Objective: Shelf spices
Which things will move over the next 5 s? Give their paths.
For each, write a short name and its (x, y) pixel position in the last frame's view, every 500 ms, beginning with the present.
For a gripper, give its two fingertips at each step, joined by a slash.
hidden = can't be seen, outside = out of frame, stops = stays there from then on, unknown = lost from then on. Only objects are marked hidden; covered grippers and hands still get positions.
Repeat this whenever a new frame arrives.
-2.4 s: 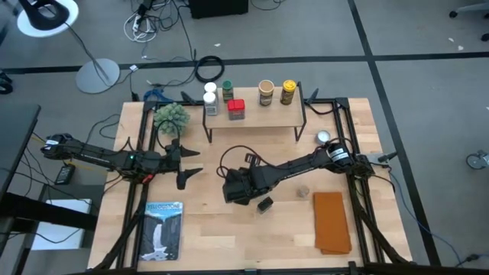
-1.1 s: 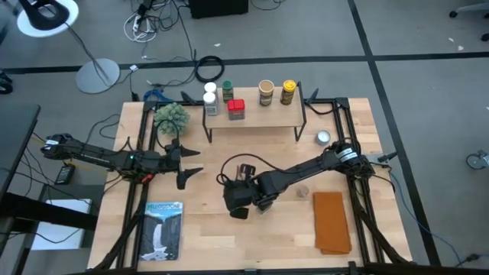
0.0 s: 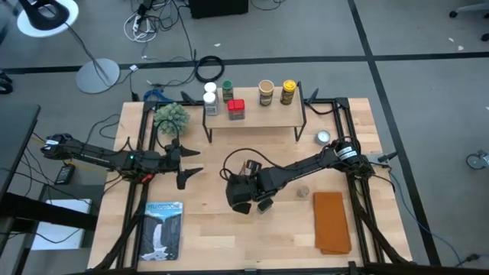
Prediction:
robot's right gripper: (239, 184)/(239, 184) (238, 188)/(238, 188) (229, 176)/(229, 176) (251, 182)/(251, 182) (262, 171)/(262, 171) (288, 169)/(288, 169) (274, 183)/(274, 183) (259, 161)/(259, 159) (245, 172)/(246, 162) (247, 171)/(248, 163) (250, 167)/(250, 167)

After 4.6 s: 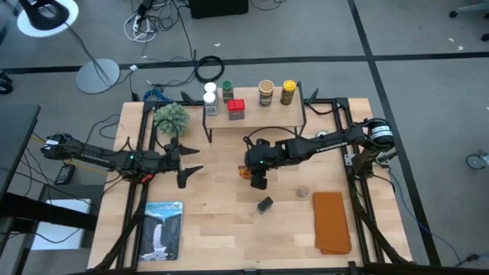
orange spice pouch: (248, 172) (248, 168) (270, 133) (282, 113) (286, 101) (280, 93) (267, 82) (252, 72) (249, 82) (248, 88) (249, 89)
robot's right gripper: (247, 170)/(248, 164) (251, 165)/(251, 165) (270, 131)/(270, 131) (291, 105)/(291, 105) (291, 100)/(291, 100) (285, 92)/(285, 92) (270, 73)/(270, 73) (252, 59)/(252, 59) (250, 74)/(250, 74) (251, 82)/(251, 82) (251, 85)/(251, 85)

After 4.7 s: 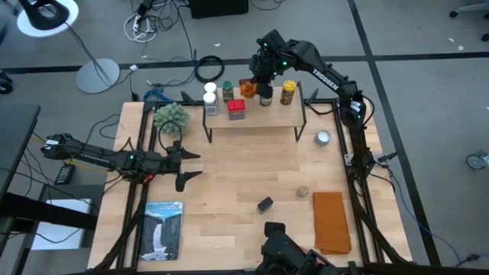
robot's right gripper: (251, 83)/(251, 83) (251, 86)/(251, 86) (251, 87)/(251, 86) (252, 86)/(252, 82) (260, 75)/(261, 71) (279, 99)/(279, 98) (289, 141)/(289, 141) (311, 170)/(311, 170) (321, 188)/(321, 188) (318, 198)/(323, 194) (301, 202)/(313, 192)

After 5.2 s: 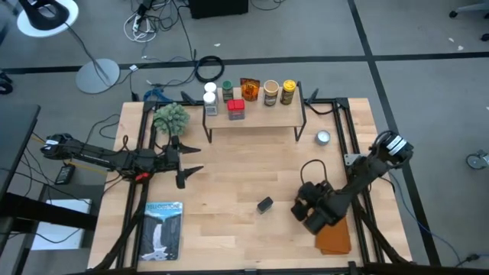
robot's right gripper: (296, 200)/(308, 190) (296, 190)/(302, 183) (290, 169)/(295, 161) (271, 132)/(274, 124) (252, 119)/(255, 111) (253, 124)/(257, 113) (261, 115)/(264, 108) (263, 125)/(263, 125) (254, 126)/(254, 126) (258, 121)/(258, 121) (273, 133)/(273, 133)

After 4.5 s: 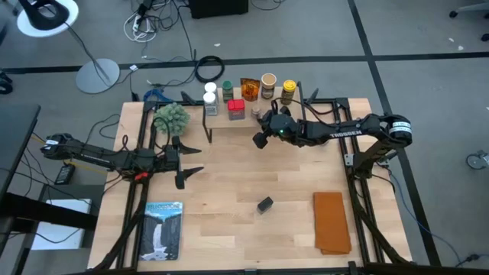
black spice tin: (264, 205) (264, 205) (264, 205) (264, 205) (264, 205) (264, 205) (264, 196) (272, 159) (283, 122) (281, 115) (282, 113)
robot's right gripper: (258, 121)/(258, 121) (273, 133)/(273, 133) (286, 165)/(286, 165) (288, 189)/(288, 182) (278, 205)/(274, 192) (270, 206)/(266, 196) (267, 205)/(264, 199) (278, 163)/(278, 155) (287, 122)/(289, 115) (282, 114)/(285, 109) (282, 115)/(285, 108)

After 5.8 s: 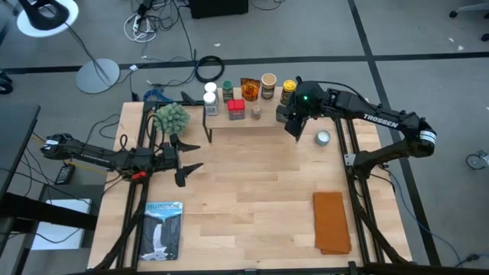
robot's left gripper: (200, 147)/(203, 163) (200, 147)/(203, 163) (200, 147)/(203, 163) (200, 147)/(203, 163) (200, 147)/(203, 163) (200, 147)/(203, 163) (200, 147)/(203, 163) (200, 147)/(203, 163) (200, 148)/(203, 163) (190, 139)/(193, 154) (190, 148)/(188, 164)
robot's right gripper: (284, 116)/(287, 109) (284, 114)/(288, 107) (285, 113)/(290, 104) (293, 114)/(299, 105) (293, 119)/(293, 119) (289, 121)/(289, 121) (290, 119)/(290, 119) (294, 137)/(295, 137) (294, 164)/(294, 164) (291, 168)/(291, 167) (290, 167)/(290, 167)

